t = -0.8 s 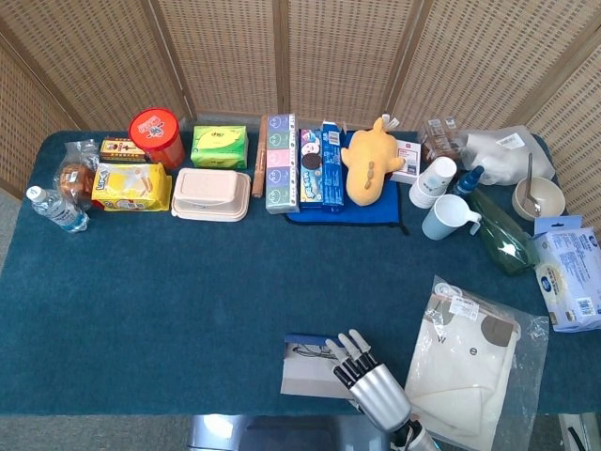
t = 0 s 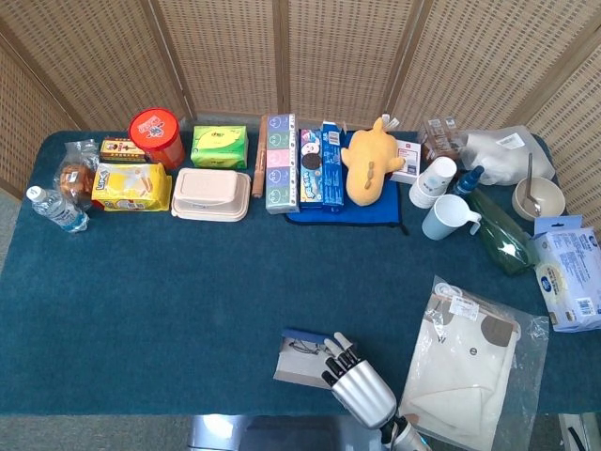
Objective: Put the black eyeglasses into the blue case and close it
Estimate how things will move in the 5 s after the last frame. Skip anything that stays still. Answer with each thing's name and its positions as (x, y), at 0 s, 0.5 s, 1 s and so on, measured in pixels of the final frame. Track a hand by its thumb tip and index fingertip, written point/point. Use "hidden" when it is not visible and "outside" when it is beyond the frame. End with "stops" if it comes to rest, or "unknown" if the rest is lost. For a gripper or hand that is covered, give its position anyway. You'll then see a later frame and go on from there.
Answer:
blue glasses case: (312, 360) (313, 348) (305, 336) (296, 329) (294, 326) (294, 325) (294, 325) (294, 325) (296, 330) (315, 298) (340, 283)
black eyeglasses: (314, 350) (311, 341) (304, 334) (296, 326) hidden hidden hidden hidden hidden hidden hidden
right robot hand: (334, 386)/(327, 341) (335, 373)/(326, 333) (329, 355)/(320, 316) (314, 340)/(303, 313) (303, 326)/(291, 302) (304, 323)/(287, 293) (314, 344)/(282, 303) (306, 345)/(273, 308) (303, 344)/(279, 313) (318, 313)/(302, 277) (345, 296)/(330, 257)
left robot hand: outside outside (6, 362)/(0, 306) (10, 359)/(0, 304) (8, 360)/(0, 304) (8, 362)/(0, 306) (12, 363)/(0, 306) (5, 366)/(0, 310) (6, 365)/(0, 309) (11, 365)/(0, 308) (23, 360)/(9, 302)

